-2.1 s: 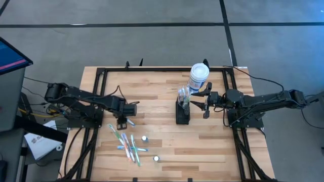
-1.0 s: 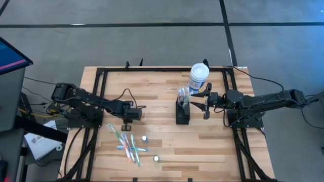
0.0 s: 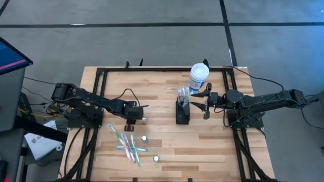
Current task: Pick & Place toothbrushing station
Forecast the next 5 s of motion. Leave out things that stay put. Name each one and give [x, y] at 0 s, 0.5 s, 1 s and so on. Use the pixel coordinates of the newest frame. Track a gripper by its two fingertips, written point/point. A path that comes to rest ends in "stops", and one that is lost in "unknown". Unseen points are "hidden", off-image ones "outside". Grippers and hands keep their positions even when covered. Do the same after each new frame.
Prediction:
light blue toothbrush: [133, 118] [133, 118] [132, 118] [132, 118] [132, 118] [132, 118] [134, 117] [139, 115] [146, 113] [154, 111] [156, 109]
robot's left gripper: [136, 116]/[135, 120] [131, 117]/[131, 121] [128, 115]/[128, 120] [126, 114]/[126, 120] [126, 115]/[126, 120] [124, 116]/[125, 121] [127, 117]/[127, 118] [130, 113]/[130, 113] [136, 108]/[136, 108] [148, 105]/[148, 105] [152, 103]/[152, 103]
robot's right gripper: [190, 102]/[191, 96] [190, 102]/[191, 96] [190, 102]/[191, 96] [190, 102]/[191, 96] [190, 102]/[191, 96] [190, 102]/[191, 96] [190, 102]/[191, 96] [189, 102]/[190, 96] [181, 105]/[181, 98] [174, 111]/[174, 104] [168, 115]/[168, 109]

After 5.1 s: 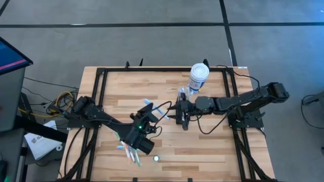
light blue toothbrush: [157, 109] [158, 108] [158, 107] [158, 108] [158, 111] [158, 102] [158, 103] [158, 109] stops
robot's left gripper: [152, 102]/[152, 102] [153, 101]/[153, 101] [154, 101]/[154, 101] [154, 101]/[153, 101] [154, 101]/[152, 102] [144, 102]/[145, 107] [131, 98]/[135, 102] [144, 105]/[145, 111] [153, 107]/[153, 113] [153, 103]/[153, 110] [153, 102]/[153, 109]
robot's right gripper: [168, 115]/[168, 109] [167, 116]/[168, 110] [164, 116]/[164, 111] [163, 114]/[163, 114] [163, 115]/[163, 115] [163, 107]/[163, 107] [162, 106]/[162, 106] [161, 112]/[161, 112] stops

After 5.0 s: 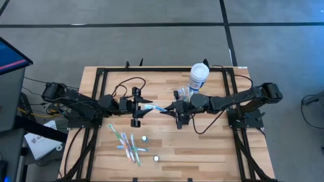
light blue toothbrush: [158, 108] [155, 107] [154, 107] [154, 107] [154, 106] [154, 105] [161, 102] [173, 100] [175, 99] [178, 99] [179, 99]
robot's left gripper: [153, 102]/[153, 109] [153, 102]/[153, 108] [153, 104]/[153, 106] [153, 105]/[153, 106] [153, 105]/[153, 105] [152, 103]/[152, 103] [160, 99]/[160, 99] [173, 94]/[173, 94] [179, 92]/[179, 92] stops
robot's right gripper: [161, 111]/[161, 111] [159, 110]/[159, 110] [158, 110]/[158, 109] [158, 110]/[158, 109] [160, 111]/[160, 108] [169, 113]/[169, 109] [179, 106]/[180, 103] [184, 106]/[185, 102] stops

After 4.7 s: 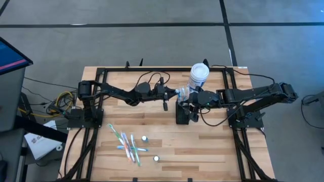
robot's left gripper: [179, 92]/[179, 92] [180, 95]/[180, 95] [179, 96]/[180, 96] [179, 94]/[179, 96] [179, 94]/[179, 98] [176, 93]/[177, 98] [162, 99]/[162, 103] [153, 111]/[153, 116] [148, 118]/[149, 122] [134, 121]/[136, 123] [126, 131]/[129, 132]

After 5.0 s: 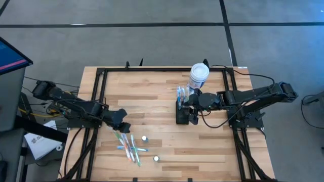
purple toothbrush: [129, 148] [129, 148] [129, 148] [128, 150] [127, 149] [125, 148] [125, 148] [127, 146] [131, 140] [141, 133] [150, 127]
robot's left gripper: [126, 131]/[129, 132] [123, 136]/[126, 137] [125, 141]/[129, 142] [126, 143]/[129, 144] [125, 143]/[128, 145] [127, 144]/[127, 144] [127, 143]/[127, 143] [129, 141]/[129, 141] [132, 133]/[132, 133] [138, 125]/[138, 125] [149, 124]/[149, 124]
robot's right gripper: [182, 109]/[183, 105] [182, 109]/[183, 105] [182, 109]/[183, 105] [182, 108]/[183, 105] [182, 108]/[183, 105] [179, 110]/[180, 107] [178, 110]/[179, 106] [178, 110]/[179, 106] [175, 109]/[176, 105] [170, 111]/[171, 107] [170, 116]/[170, 111]

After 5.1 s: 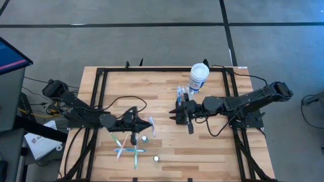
purple toothbrush: [152, 126] [157, 124] [162, 123] [163, 122] [164, 121] [165, 120] [173, 116] [181, 112] [188, 110] stops
robot's left gripper: [153, 124]/[153, 124] [163, 120]/[163, 120] [163, 121]/[163, 121] [163, 121]/[163, 121] [163, 121]/[163, 121] [163, 120]/[163, 123] [161, 126]/[161, 129] [158, 135]/[158, 139] stops
robot's right gripper: [170, 117]/[170, 112] [166, 122]/[166, 117] [165, 122]/[165, 118] [162, 120]/[162, 115] [162, 119]/[162, 118] [164, 118]/[164, 118] [172, 114]/[172, 114] [182, 109]/[182, 109] [188, 108]/[188, 108] [189, 108]/[189, 108] [187, 110]/[187, 110]

